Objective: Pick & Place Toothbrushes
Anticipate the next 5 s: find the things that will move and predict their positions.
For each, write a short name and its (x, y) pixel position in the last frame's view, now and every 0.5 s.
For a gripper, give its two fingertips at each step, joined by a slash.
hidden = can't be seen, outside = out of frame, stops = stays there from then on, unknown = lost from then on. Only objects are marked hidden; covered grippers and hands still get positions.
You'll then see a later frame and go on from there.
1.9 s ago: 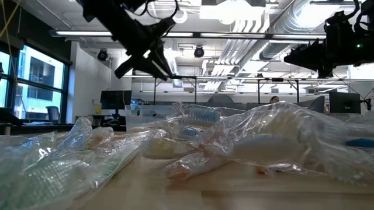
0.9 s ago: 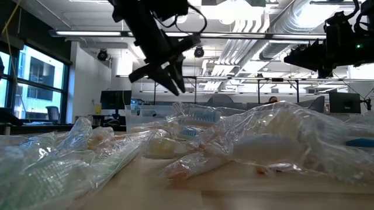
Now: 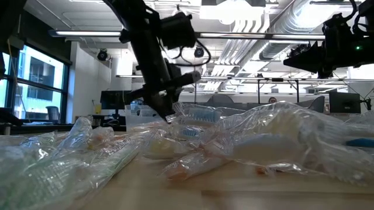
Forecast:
grey wrapped toothbrush: (153, 134) (153, 134) (153, 134) (153, 134) (157, 134) (165, 112) (184, 71) (197, 41) (204, 26) (207, 19) (207, 18)
robot's left gripper: (171, 122)/(176, 121) (170, 123)/(179, 121) (162, 124)/(174, 123) (164, 135)/(177, 134) (169, 134)/(170, 134) (174, 107)/(174, 107) (191, 63)/(191, 63) (199, 28)/(199, 28) (215, 7)/(215, 7) (216, 4)/(216, 4) (216, 4)/(216, 4)
robot's right gripper: (284, 63)/(284, 63) (284, 63)/(284, 63) (284, 63)/(284, 63) (284, 63)/(284, 63) (284, 63)/(284, 63) (284, 63)/(284, 63) (284, 63)/(284, 63) (285, 37)/(285, 37) (271, 36)/(271, 36) (243, 27)/(244, 33) (210, 21)/(213, 30)

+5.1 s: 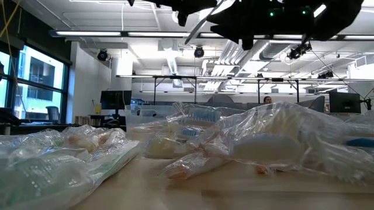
grey wrapped toothbrush: (207, 18) (206, 19) (206, 21) (206, 23) (209, 28) (228, 44) (253, 73) (269, 86) hidden hidden hidden
robot's left gripper: (216, 4)/(216, 4) (215, 5)/(215, 5) (215, 6)/(215, 6) (214, 9)/(215, 7) outside (185, 6)/(185, 1) (184, 9)/(184, 4) (183, 11)/(182, 6) (183, 11)/(183, 6) (183, 11)/(183, 5) (180, 25)/(180, 23)
robot's right gripper: (207, 19)/(210, 27) (205, 10)/(207, 17) (205, 12)/(206, 13) (205, 16)/(205, 17) (206, 20)/(206, 20) (223, 38)/(224, 38) (249, 76)/(249, 77) (270, 101)/(270, 101) (261, 91)/(261, 95) (252, 71)/(252, 71) (247, 49)/(247, 49)

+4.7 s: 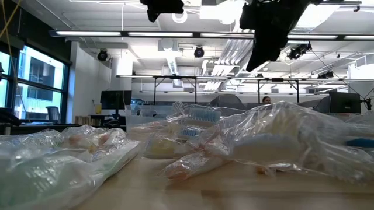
robot's left gripper: (182, 13)/(183, 8) (182, 28)/(182, 28) (181, 52)/(182, 52) (175, 91)/(175, 91) (175, 96)/(175, 95) (177, 107)/(186, 102) (187, 96)/(197, 88) (178, 98)/(185, 94) (189, 100)/(190, 99) (182, 107)/(189, 105) (176, 135)/(187, 135)
robot's right gripper: (248, 69)/(248, 69) (255, 32)/(255, 33) (273, 20)/(273, 20) (274, 32)/(274, 32) (275, 37)/(275, 37) (278, 40)/(278, 40) (278, 41)/(278, 41) (279, 44)/(279, 44) (279, 47)/(279, 47) stops

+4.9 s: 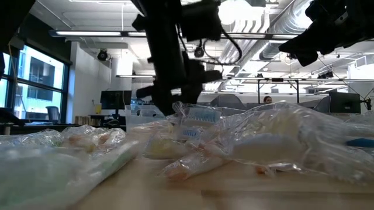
green wrapped toothbrush: hidden hidden hidden (164, 104) (163, 99) (162, 94) (184, 73) (207, 52) (230, 32) stops
robot's left gripper: (176, 129)/(187, 130) (173, 137)/(183, 138) (154, 131)/(155, 131) (158, 99)/(158, 99) (157, 78)/(157, 78) (159, 89)/(159, 89) (213, 45)/(213, 45) (217, 38)/(217, 38) stops
robot's right gripper: (279, 48)/(279, 48) (280, 49)/(280, 49) (280, 49)/(280, 49) (281, 53)/(281, 53) (281, 53)/(281, 53) (281, 49)/(281, 49) (268, 25)/(268, 26) (255, 28)/(254, 34) (242, 21)/(240, 33) (240, 18)/(239, 24) (240, 17)/(240, 17)

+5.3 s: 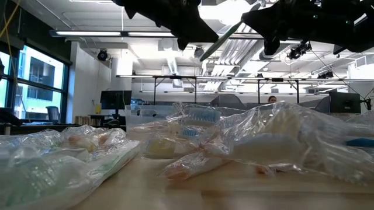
green wrapped toothbrush: (230, 33) (242, 43) (253, 54) (258, 66) (262, 79) (269, 94) (271, 109) hidden hidden hidden hidden
robot's left gripper: (216, 39)/(217, 37) (215, 38)/(216, 33) (210, 42)/(211, 38) (210, 43)/(211, 38) (209, 44)/(210, 39) (208, 47)/(208, 42) (208, 47)/(208, 42) (206, 48)/(207, 43) (184, 48)/(184, 48) (138, 71)/(138, 71) (103, 68)/(103, 68)
robot's right gripper: (240, 17)/(240, 17) (244, 22)/(244, 22) (258, 38)/(258, 38) (261, 67)/(261, 67) (260, 72)/(261, 79) (274, 85)/(273, 89) (284, 85)/(283, 87) (278, 60)/(277, 63) (278, 46)/(276, 51) stops

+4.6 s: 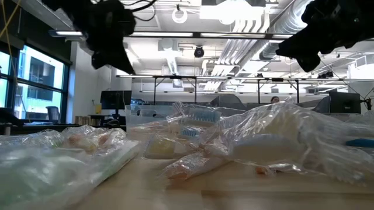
blue and white wrapped toothbrush: (272, 128) (272, 128) (272, 128) (272, 128) (272, 128) (272, 128) (272, 128) (272, 128) (271, 128) (266, 116) (257, 85)
robot's left gripper: (130, 72)/(130, 72) (103, 68)/(103, 67) (127, 39)/(127, 38) (137, 42)/(137, 42) (137, 44)/(137, 43) stops
robot's right gripper: (278, 47)/(276, 52) (278, 46)/(276, 51) (278, 45)/(276, 50) (283, 40)/(283, 40) (277, 48)/(277, 48) (297, 47)/(297, 47) (339, 85)/(316, 97) (336, 120)/(310, 126) (329, 128)/(310, 131) (316, 128)/(315, 129) (280, 76)/(280, 76)

